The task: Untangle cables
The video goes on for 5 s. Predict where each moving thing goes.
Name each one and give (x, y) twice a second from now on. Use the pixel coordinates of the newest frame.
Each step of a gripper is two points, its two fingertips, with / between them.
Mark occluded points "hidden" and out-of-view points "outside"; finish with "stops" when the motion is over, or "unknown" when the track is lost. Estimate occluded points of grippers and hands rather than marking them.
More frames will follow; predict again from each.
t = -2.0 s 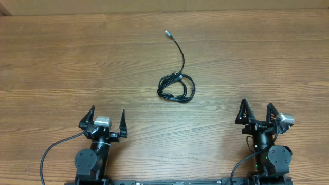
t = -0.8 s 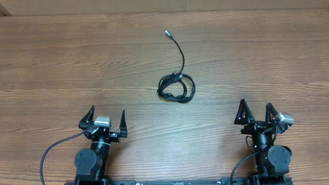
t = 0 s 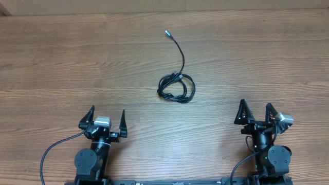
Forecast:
robot's left gripper: (95, 107)/(123, 111) (95, 107)/(123, 111) (95, 107)/(123, 111) (95, 107)/(123, 111) (95, 107)/(123, 111) (95, 107)/(123, 111) (95, 107)/(123, 111) (94, 107)/(122, 110) (85, 106)/(115, 108) (91, 79)/(121, 86) (131, 76)/(147, 76)
robot's right gripper: (244, 101)/(267, 104) (244, 101)/(267, 104) (243, 101)/(267, 104) (244, 101)/(267, 104) (244, 101)/(267, 104) (239, 102)/(262, 103) (236, 103)/(259, 101) (236, 108)/(259, 105) (234, 100)/(259, 98) (229, 80)/(255, 84) (223, 78)/(248, 83)

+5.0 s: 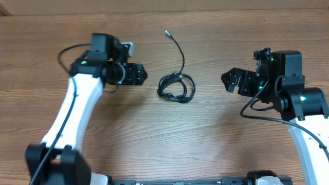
black cable with silver plugs: (177, 84) (177, 84) (178, 84) (179, 84) (181, 85) (184, 77) (186, 75) (187, 71) (187, 74) (184, 73) (175, 67)
black cable with black plugs: (176, 89) (176, 89) (177, 89) (178, 89) (179, 90) (182, 79) (184, 75) (185, 71) (185, 74) (183, 73) (174, 67)
robot's left gripper: (131, 76)/(147, 76) (157, 94)/(172, 91) (157, 93)/(169, 90) (158, 93)/(168, 91) (163, 92)/(163, 92) (165, 73)/(165, 73) (169, 65)/(169, 65) (170, 61)/(170, 61) (171, 65)/(171, 65) (172, 64)/(172, 64) (159, 61)/(159, 61)
robot's right gripper: (223, 78)/(248, 83) (222, 79)/(246, 84) (219, 79)/(242, 85) (219, 78)/(242, 84) (219, 76)/(241, 82) (216, 74)/(238, 80) (212, 73)/(232, 79) (210, 69)/(228, 76) (196, 57)/(210, 66) (184, 63)/(191, 70) (173, 67)/(183, 68)

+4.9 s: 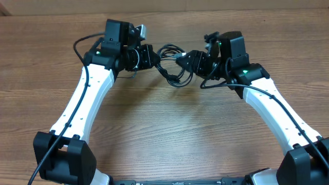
black cable with silver plugs: (176, 66) (174, 70) (175, 80) (178, 86) (180, 85) (182, 83) (176, 78) (175, 77) (174, 77) (180, 83) (183, 86)
black cable with black plugs: (174, 66) (173, 70) (174, 80) (177, 86) (180, 85) (181, 83) (174, 78) (174, 77) (172, 77) (177, 83) (180, 85)
robot's left gripper: (159, 59)/(159, 59) (158, 67)/(158, 67) (158, 69)/(159, 68) (138, 69)/(157, 61) (163, 62)/(174, 64) (185, 78)/(187, 79) (177, 73)/(177, 73) (178, 73)/(179, 73) (177, 73)/(178, 73) (167, 70)/(173, 72) (174, 69)/(180, 72)
robot's right gripper: (178, 63)/(187, 67) (163, 81)/(170, 76) (160, 77)/(160, 77) (174, 73)/(174, 73) (184, 67)/(184, 67) (184, 67)/(184, 67) (214, 72)/(214, 72) (178, 62)/(186, 65) (175, 63)/(176, 63) (189, 72)/(189, 72) (183, 74)/(183, 74)

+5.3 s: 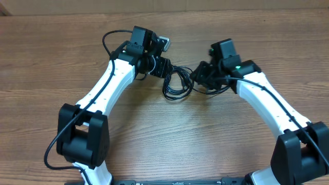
black cable with silver plugs: (180, 84) (180, 84) (179, 85) (182, 71) (191, 72) (174, 72) (143, 70) (146, 68) (153, 72) (164, 77) (173, 78)
black cable with black plugs: (178, 83) (178, 83) (176, 84) (181, 70) (188, 69) (170, 67) (140, 64) (144, 61) (150, 65) (161, 72) (170, 74)
robot's left gripper: (162, 66)/(171, 69) (168, 68)/(174, 69) (169, 73)/(170, 73) (178, 55)/(178, 55) (176, 49)/(176, 49) (144, 17)/(144, 17) (147, 22)/(147, 22) (144, 10)/(144, 10) (142, 11)/(142, 11) (109, 36)/(125, 30) (158, 59)/(170, 61)
robot's right gripper: (192, 77)/(198, 80) (202, 78)/(209, 82) (199, 75)/(207, 80) (184, 75)/(190, 78) (186, 75)/(192, 79) (203, 86)/(210, 91) (186, 70)/(198, 75) (145, 81)/(158, 77) (142, 86)/(147, 84) (163, 87)/(163, 87) (177, 81)/(177, 81)

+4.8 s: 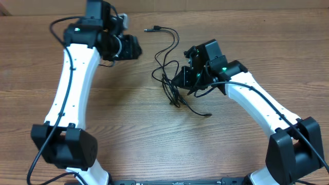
black cable with silver plugs: (172, 78) (175, 79) (186, 81) (194, 87) (194, 87) (190, 60) (188, 50) (188, 49) (190, 46) (201, 51) (218, 62)
black cable with black plugs: (169, 73) (172, 76) (185, 80) (198, 85) (198, 85) (191, 60) (185, 51) (184, 53) (189, 53) (202, 53) (214, 60)
robot's left gripper: (130, 55)/(143, 53) (166, 65)/(177, 67) (166, 67)/(176, 68) (178, 66)/(189, 70) (180, 89)/(188, 91) (190, 52)/(190, 52) (196, 31)/(196, 31) (201, 14)/(202, 14) outside outside outside
robot's right gripper: (175, 83)/(175, 83) (178, 83)/(178, 83) (212, 68)/(212, 68) (256, 63)/(274, 78) (253, 63)/(271, 77) (241, 64)/(258, 73) (216, 55)/(229, 57) (194, 52)/(208, 60) (200, 68)/(202, 69) (242, 75)/(243, 75) (276, 75)/(281, 80)

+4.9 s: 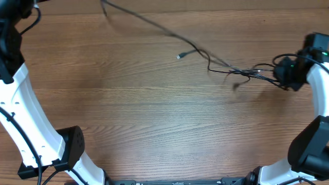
black cable with silver plugs: (218, 59) (217, 73) (216, 88) (216, 94) (216, 94) (214, 91) (203, 74) (180, 46) (182, 45) (185, 46) (139, 62)
black cable with black plugs: (216, 58) (206, 72) (197, 86) (193, 91) (193, 91) (189, 90) (167, 83) (147, 71) (147, 71) (152, 73) (157, 86)
robot's left gripper: outside outside (169, 40)/(180, 44) (217, 76)/(226, 82) (242, 93)/(258, 100) (242, 105)/(249, 107) (231, 70)/(231, 70) (196, 13)/(196, 13) (191, 9)/(191, 9) (194, 5)/(195, 5) outside
robot's right gripper: (276, 76)/(278, 79) (234, 68)/(249, 76) (271, 52)/(288, 70) (278, 55)/(296, 74) (278, 56)/(296, 76) (278, 57)/(297, 77) (276, 56)/(295, 75) (248, 36)/(255, 41) (196, 30)/(210, 37) (179, 43)/(194, 54) (195, 52)/(213, 65)

